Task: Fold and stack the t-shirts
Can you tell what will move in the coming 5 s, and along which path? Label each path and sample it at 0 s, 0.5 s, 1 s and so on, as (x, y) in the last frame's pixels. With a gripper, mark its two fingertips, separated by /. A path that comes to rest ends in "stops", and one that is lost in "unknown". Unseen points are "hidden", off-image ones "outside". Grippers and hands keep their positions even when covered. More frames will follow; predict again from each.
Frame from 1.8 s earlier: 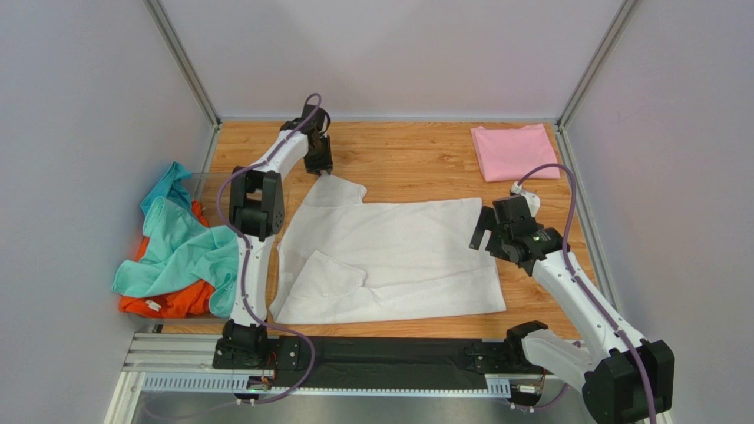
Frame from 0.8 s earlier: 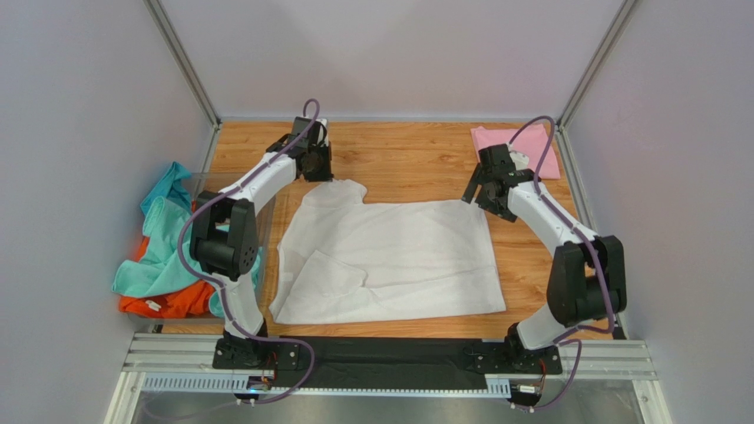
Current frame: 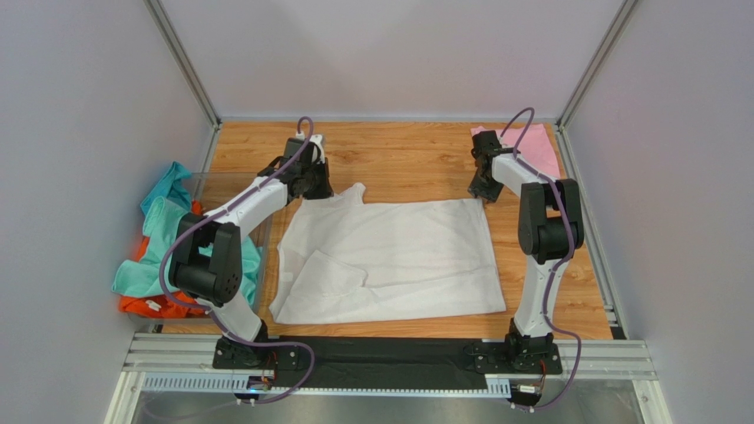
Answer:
white t-shirt: (383, 258) (383, 258) (387, 262) (390, 268) (390, 275) (389, 277) (389, 278) (389, 278) (395, 274) (402, 267) (407, 255)
robot's left gripper: (333, 193)/(333, 193) (333, 196)/(333, 196) (331, 202)/(331, 202) (323, 231)/(323, 231) (311, 248)/(311, 248) (308, 267)/(308, 267) (304, 284)/(313, 280) (295, 285)/(321, 273) (321, 279)/(347, 268) (344, 248)/(369, 236) (379, 194)/(401, 183)
robot's right gripper: (480, 197)/(489, 201) (482, 200)/(482, 200) (483, 198)/(483, 198) (491, 213)/(491, 213) (496, 220)/(496, 220) (497, 234)/(497, 234) (494, 254)/(498, 255) (475, 240)/(508, 253) (446, 245)/(476, 255) (442, 269)/(473, 277) (403, 324)/(433, 319)

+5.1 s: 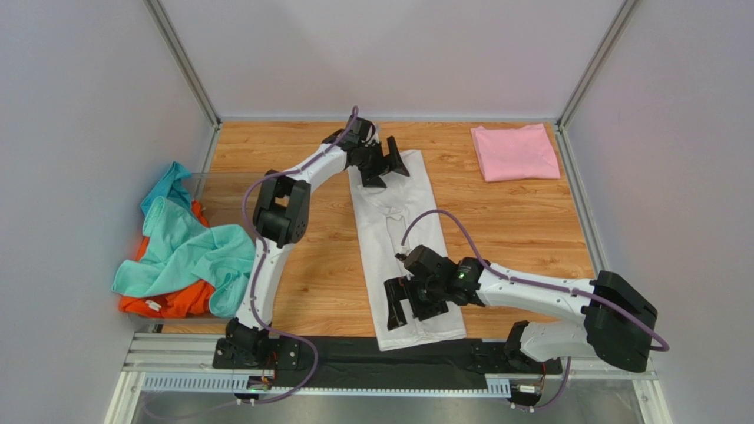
white t-shirt: (405, 251) (403, 244) (403, 244) (403, 244) (396, 233) (392, 228) stops
robot's left gripper: (387, 186)/(409, 175) (393, 174)/(415, 164) (371, 139)/(396, 135) (320, 236)/(347, 233) (314, 255)/(339, 250) (325, 283)/(349, 278) (337, 306)/(361, 303) (343, 305)/(362, 302) (350, 310)/(359, 308) (356, 313)/(356, 313) (353, 313)/(353, 313)
robot's right gripper: (389, 327)/(418, 318) (391, 297)/(422, 288) (392, 268)/(425, 261) (387, 251)/(419, 247) (378, 239)/(409, 235) (378, 224)/(411, 222) (418, 274)/(451, 275) (419, 283)/(451, 286) (418, 288)/(449, 291) (414, 291)/(445, 294) (420, 310)/(447, 313)

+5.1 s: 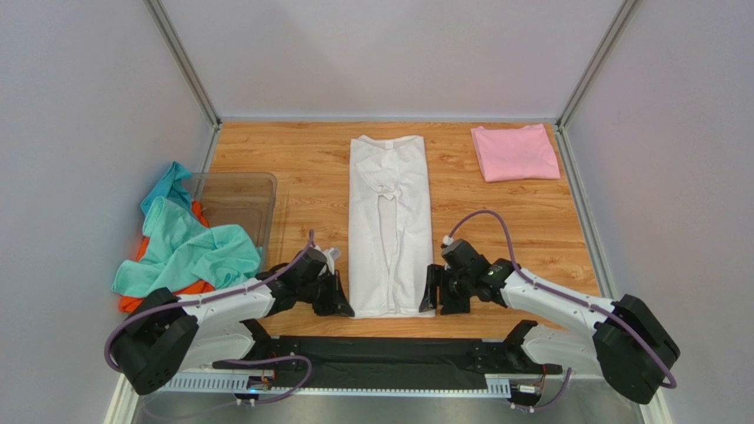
white t-shirt: (391, 228) (390, 232) (390, 241) (390, 247) (389, 230) (389, 220) (389, 216) stops
robot's left gripper: (353, 313)/(353, 313) (351, 314)/(351, 314) (350, 326)/(350, 326) (350, 333)/(350, 333) (355, 288)/(355, 288) (355, 252)/(355, 252) (355, 225)/(355, 225) (360, 210)/(360, 210) (358, 215)/(358, 215) (341, 213)/(363, 210) (354, 234)/(377, 233)
robot's right gripper: (420, 310)/(440, 312) (433, 315)/(433, 315) (431, 329)/(431, 329) (433, 331)/(433, 331) (424, 284)/(424, 284) (427, 247)/(427, 247) (427, 225)/(427, 225) (423, 216)/(423, 216) (423, 217)/(423, 217) (408, 209)/(438, 215) (405, 224)/(435, 230)

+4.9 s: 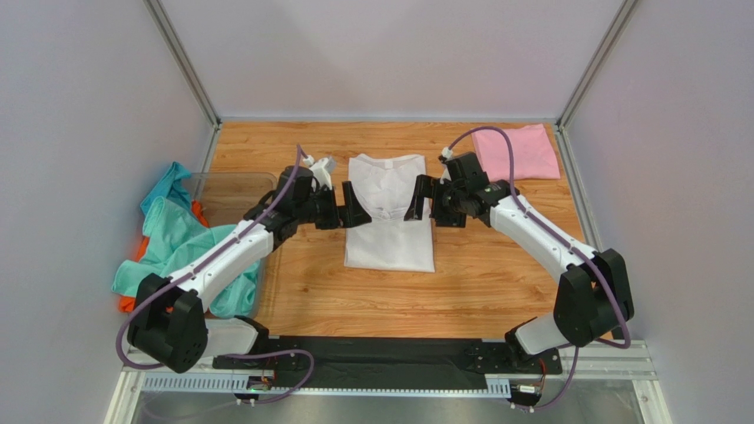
robot's left gripper: (346, 221)/(370, 219) (358, 259)/(380, 255) (352, 257)/(374, 254) (315, 259)/(340, 256) (306, 287)/(331, 280) (313, 283)/(339, 275) (319, 271)/(345, 265) (316, 270)/(343, 263) (331, 255)/(345, 251) (341, 255)/(345, 254) (342, 261)/(342, 261)
robot's right gripper: (407, 217)/(436, 223) (410, 236)/(439, 243) (392, 235)/(419, 241) (353, 225)/(379, 227) (341, 198)/(367, 202) (353, 191)/(380, 190) (354, 206)/(380, 204) (377, 218)/(407, 215) (416, 268)/(447, 269) (418, 273)/(449, 275) (413, 270)/(442, 273)

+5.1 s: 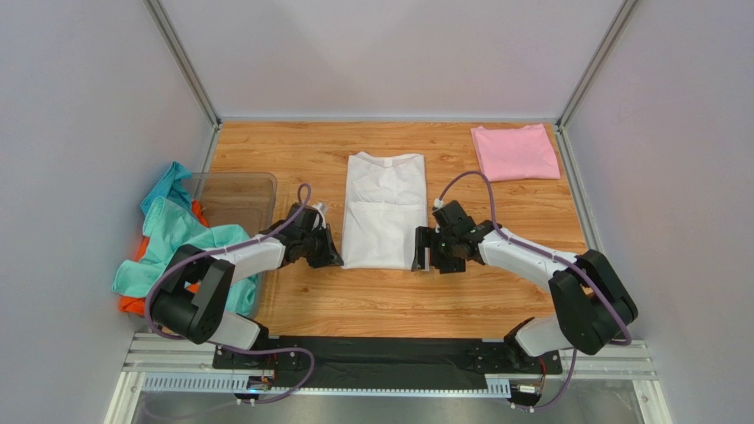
white t-shirt: (385, 212) (383, 215) (383, 241) (382, 271) (381, 280) (379, 280) (377, 281) (378, 281) (384, 276) (391, 272) (396, 271)
robot's left gripper: (343, 262)/(343, 262) (342, 268)/(342, 268) (335, 269)/(335, 269) (322, 269)/(322, 269) (324, 263)/(324, 263) (316, 264)/(316, 264) (322, 253)/(322, 253) (342, 235)/(342, 235) (357, 222)/(357, 222) (371, 221)/(371, 221) (381, 219)/(386, 219)
robot's right gripper: (413, 269)/(439, 271) (423, 271)/(424, 271) (419, 292)/(419, 292) (410, 313)/(410, 313) (409, 314)/(409, 314) (403, 319)/(403, 319) (411, 300)/(411, 300) (424, 283)/(424, 283) (431, 274)/(431, 274) (439, 271)/(439, 271) (446, 270)/(449, 274)

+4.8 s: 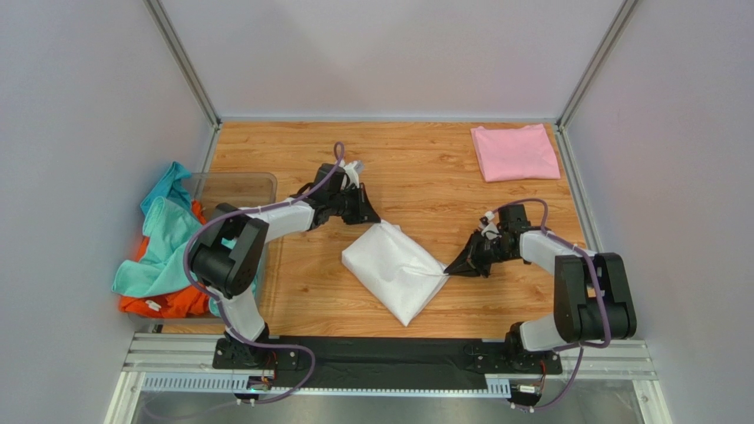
white t-shirt: (396, 271) (397, 270) (397, 270) (399, 270) (403, 273) (401, 282) (399, 286) (396, 282) (404, 274) stops
robot's left gripper: (380, 220)/(380, 220) (370, 217)/(392, 217) (365, 218)/(387, 222) (372, 255)/(394, 258) (374, 264)/(394, 264) (373, 289)/(392, 290) (378, 251)/(403, 252) (374, 247)/(397, 245) (359, 246)/(384, 244) (305, 213)/(335, 213) (280, 255)/(311, 251)
robot's right gripper: (445, 271)/(446, 271) (443, 258)/(463, 277) (435, 256)/(455, 267) (398, 256)/(421, 265) (415, 256)/(437, 269) (415, 227)/(437, 237) (405, 249)/(426, 256) (406, 254)/(427, 266) (411, 241)/(434, 252) (443, 202)/(474, 205) (443, 265)/(473, 274)

